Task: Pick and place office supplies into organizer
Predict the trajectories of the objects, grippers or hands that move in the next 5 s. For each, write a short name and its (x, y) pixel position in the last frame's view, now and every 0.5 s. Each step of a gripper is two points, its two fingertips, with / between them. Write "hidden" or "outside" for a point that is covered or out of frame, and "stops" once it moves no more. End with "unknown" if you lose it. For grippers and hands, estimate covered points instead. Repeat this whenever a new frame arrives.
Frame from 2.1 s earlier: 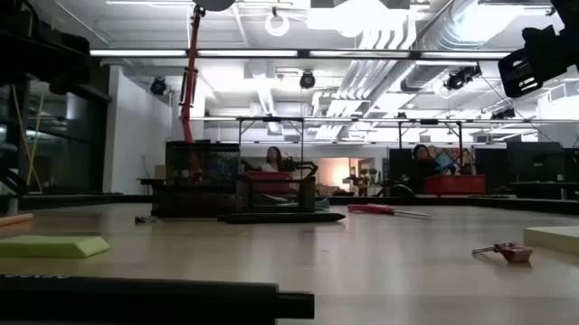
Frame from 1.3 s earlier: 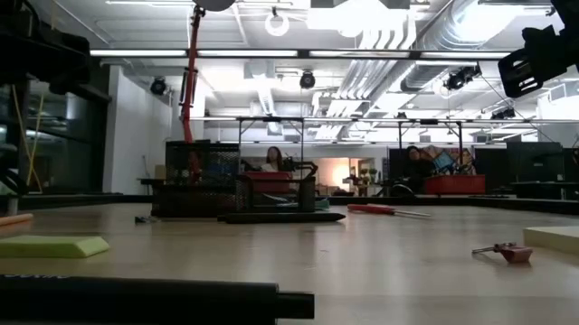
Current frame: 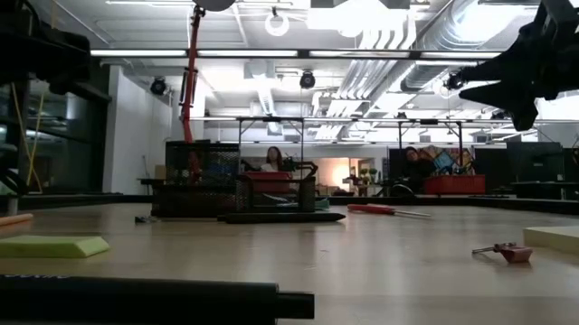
red-handled scissors: (382, 209) (382, 209) (382, 209) (382, 209) (380, 209) (376, 209) (375, 209) (375, 209) (374, 210) (372, 210) (365, 197)
robot's left gripper: (86, 49)/(68, 46) (105, 29)/(92, 25) (115, 42)/(106, 39) (113, 47)/(103, 45) (112, 48)/(102, 45) (111, 47)/(101, 44) (110, 49)/(99, 47) stops
robot's right gripper: (459, 79)/(457, 94) (457, 50)/(454, 69) (421, 59)/(425, 74) (375, 127)/(386, 132) (386, 201)/(398, 204) (370, 198)/(382, 201) (373, 196)/(385, 198) (376, 214)/(389, 215) (382, 220)/(390, 219) (385, 219)/(386, 219) (371, 194)/(372, 194)

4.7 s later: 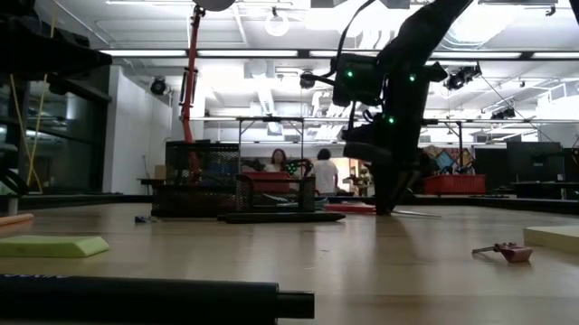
red-handled scissors: (372, 209) (361, 189) (350, 171) (318, 105) (261, 89) (231, 73) (186, 83) (166, 92) (172, 97) (182, 101) (170, 91)
robot's left gripper: (109, 53)/(98, 51) (107, 54)/(95, 52) (115, 41)/(106, 37) (121, 50)/(116, 43) (122, 41)/(116, 33) (123, 44)/(118, 36) (125, 25)/(122, 15) (124, 26)/(121, 16) (122, 41)/(118, 37) (122, 44)/(115, 36) (124, 50)/(113, 33)
robot's right gripper: (381, 213)/(382, 213) (367, 189)/(368, 189) (361, 174)/(361, 174) (328, 113)/(329, 113) (268, 103)/(268, 102) (237, 84)/(237, 84) (195, 97)/(195, 97) (174, 104)/(174, 104) (188, 110)/(189, 109) (203, 113)/(204, 113) (189, 104)/(189, 104)

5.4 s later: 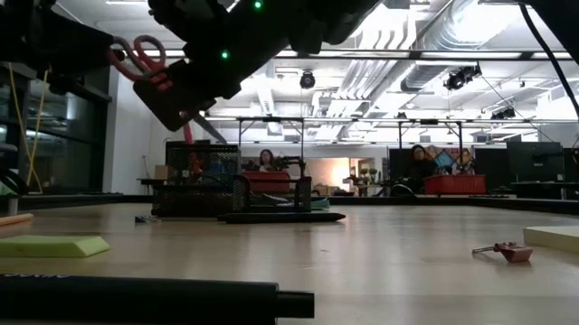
red-handled scissors: (160, 83) (156, 88) (151, 94) (148, 93) (150, 72) (148, 33) hidden hidden (260, 41) (233, 100) (198, 94)
robot's left gripper: (123, 49)/(114, 35) (114, 37)/(112, 35) (119, 43)/(118, 42) (117, 40)/(116, 39) (120, 30)/(119, 29) outside outside outside outside (223, 63)/(222, 62) (183, 49)/(183, 48)
robot's right gripper: (178, 98)/(178, 98) (166, 96)/(167, 96) (193, 129)/(193, 128) (122, 83)/(125, 88) (293, 58)/(292, 60) (304, 72)/(304, 73) (303, 79)/(303, 81) (304, 83)/(304, 85) (311, 103)/(312, 104) (342, 57)/(343, 58) (379, 106)/(379, 106)

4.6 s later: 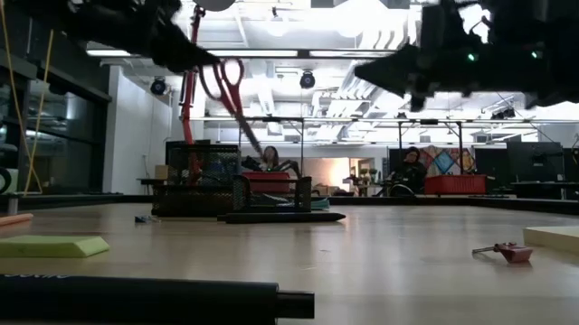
red-handled scissors: (229, 99) (191, 92) (188, 89) (174, 71) (166, 93) (168, 121) (172, 133) (178, 131) (178, 131) (182, 132) (201, 141)
robot's left gripper: (218, 53)/(218, 52) (182, 45)/(182, 45) (180, 56)/(179, 56) (163, 9)/(162, 8) (159, 53)/(158, 53) (164, 79)/(163, 79) (169, 88)/(167, 86) (172, 76)/(170, 74) (170, 84)/(167, 82) (174, 74)/(174, 74) (182, 111)/(182, 111)
robot's right gripper: (355, 73)/(355, 73) (376, 102)/(376, 102) (370, 104)/(370, 104) (371, 118)/(371, 118) (374, 127)/(374, 127) (374, 127)/(374, 127) (375, 129)/(375, 129) (376, 135)/(376, 135) (375, 135)/(375, 135) (376, 136)/(376, 136) (378, 141)/(378, 141)

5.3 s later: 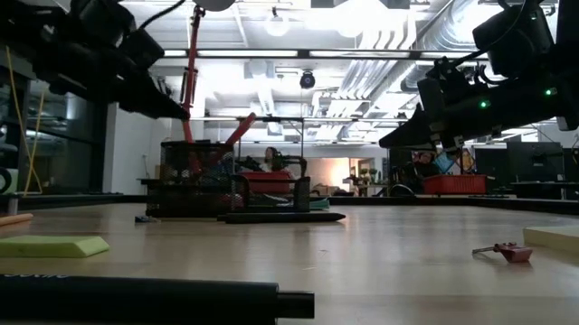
black pen: (281, 218) (281, 218) (281, 218) (281, 218) (281, 218) (281, 218) (281, 218) (282, 218) (283, 218) (275, 215) (257, 174)
robot's left gripper: (189, 111)/(189, 111) (165, 16)/(165, 16) outside (98, 3)/outside (115, 26)/(88, 17) (114, 26)/(87, 16) (104, 20)/(72, 8) (99, 23)/(65, 11) (99, 24)/(66, 12) (101, 25)/(68, 13) (111, 38)/(82, 28)
robot's right gripper: (378, 143)/(378, 143) (382, 155)/(382, 155) (345, 115)/(345, 115) (313, 103)/(313, 107) (307, 153)/(306, 153) (282, 195)/(281, 194) (292, 207)/(291, 205) (291, 220)/(290, 218) (290, 225)/(289, 224) (284, 221)/(284, 221) (273, 177)/(273, 177)

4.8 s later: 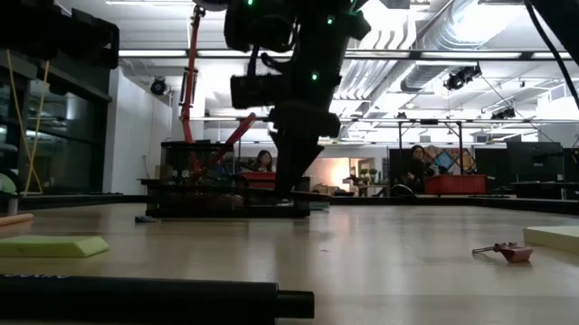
black pen: (266, 193) (242, 144) (238, 152) (211, 96) (194, 50) (184, 11) (175, 8) (168, 5) (166, 2) (168, 8) (160, 10)
robot's left gripper: (109, 30)/(79, 20) (140, 61)/(124, 56) outside outside outside outside outside outside outside outside outside
robot's right gripper: (278, 195)/(278, 195) (250, 147)/(250, 147) (246, 155)/(246, 155) (212, 103)/(212, 103) (205, 35)/(205, 35) (182, 8)/(182, 8) outside outside outside (164, 2)/(164, 2) (166, 14)/(167, 14)

